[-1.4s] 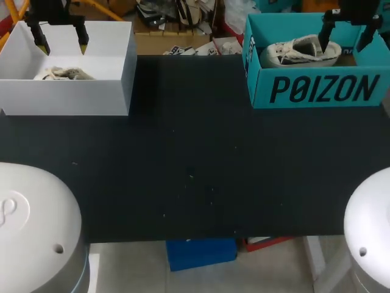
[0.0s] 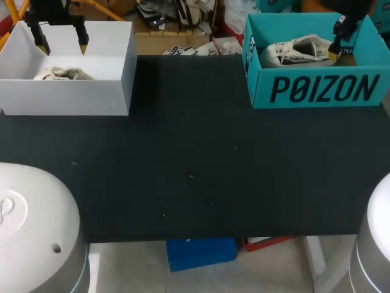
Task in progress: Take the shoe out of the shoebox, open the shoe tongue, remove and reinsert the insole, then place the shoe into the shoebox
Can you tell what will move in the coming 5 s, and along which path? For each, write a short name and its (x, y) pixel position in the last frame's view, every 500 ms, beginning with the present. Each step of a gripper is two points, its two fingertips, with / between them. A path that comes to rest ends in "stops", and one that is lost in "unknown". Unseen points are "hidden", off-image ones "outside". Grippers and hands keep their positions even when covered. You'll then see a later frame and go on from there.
robot's right gripper: (331, 59)/(344, 43) (327, 52)/(325, 32) (318, 48)/(314, 31) (313, 55)/(310, 34) (309, 55)/(308, 43) (309, 56)/(308, 46) (308, 62)/(308, 52) (309, 64)/(310, 54) (308, 67)/(309, 58) (306, 69)/(307, 59) (306, 66)/(307, 64)

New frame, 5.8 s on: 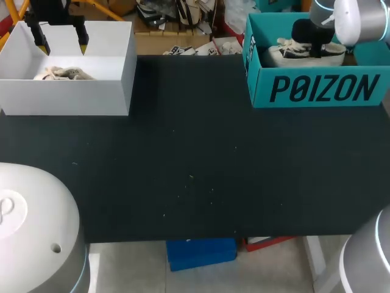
black and white canvas sneaker: (305, 53) (306, 49) (308, 38) (318, 30) (294, 40) (242, 67) (201, 99) (177, 129) (177, 147) (178, 157) (178, 159)
robot's right gripper: (310, 58)/(310, 58) (311, 52)/(311, 52) (314, 41)/(314, 40) (326, 30)/(326, 30) (306, 41)/(306, 41) (245, 74)/(245, 73) (203, 117)/(203, 116) (180, 138)/(180, 137) (184, 158)/(184, 158) (184, 167)/(184, 167) (184, 172)/(186, 159)

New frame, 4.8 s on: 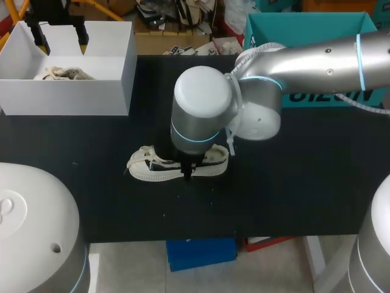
robot's right gripper: (184, 170)/(185, 164) (182, 167)/(184, 141) (196, 152)/(191, 124) (212, 146)/(202, 118) (214, 147)/(205, 118) (214, 147)/(205, 118) (217, 154)/(211, 126) (222, 163)/(220, 135) (221, 163)/(220, 137) (222, 165)/(221, 139) (220, 167)/(219, 142)

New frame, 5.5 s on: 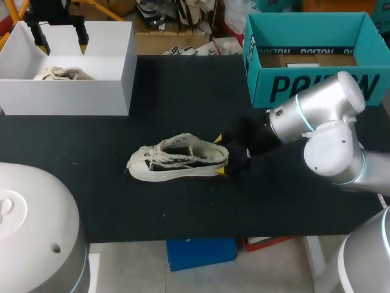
robot's left gripper: (50, 52)/(81, 53) (50, 52)/(81, 53) (50, 52)/(81, 53) (55, 55)/(88, 56) (87, 73)/(121, 74) (94, 88)/(128, 89) (103, 94)/(137, 97) (131, 116)/(165, 122) (155, 133)/(187, 142) (170, 141)/(200, 151) (168, 142)/(195, 153)

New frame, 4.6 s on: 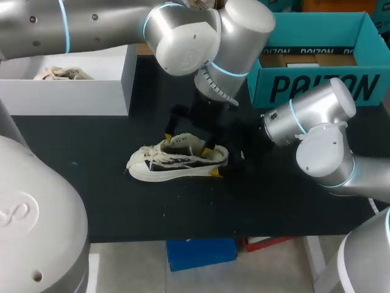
robot's left gripper: (170, 141)/(199, 151) (167, 143)/(195, 154) (173, 148)/(186, 153) (179, 149)/(179, 149) (175, 138)/(176, 139) (163, 134)/(163, 134) (149, 139)/(150, 140) (143, 146)/(143, 146) (140, 144)/(153, 146) (147, 122)/(165, 133) (177, 124)/(177, 125)

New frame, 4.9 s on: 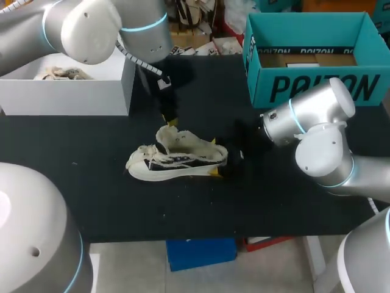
robot's left gripper: (172, 123)/(174, 126) (179, 122)/(179, 122) (187, 132)/(187, 132) (187, 145)/(187, 145) (189, 144)/(189, 144) (189, 152)/(189, 152) (188, 160)/(188, 160) (190, 166)/(190, 166) (191, 170)/(191, 170) (191, 167)/(190, 172) (189, 166)/(188, 172)

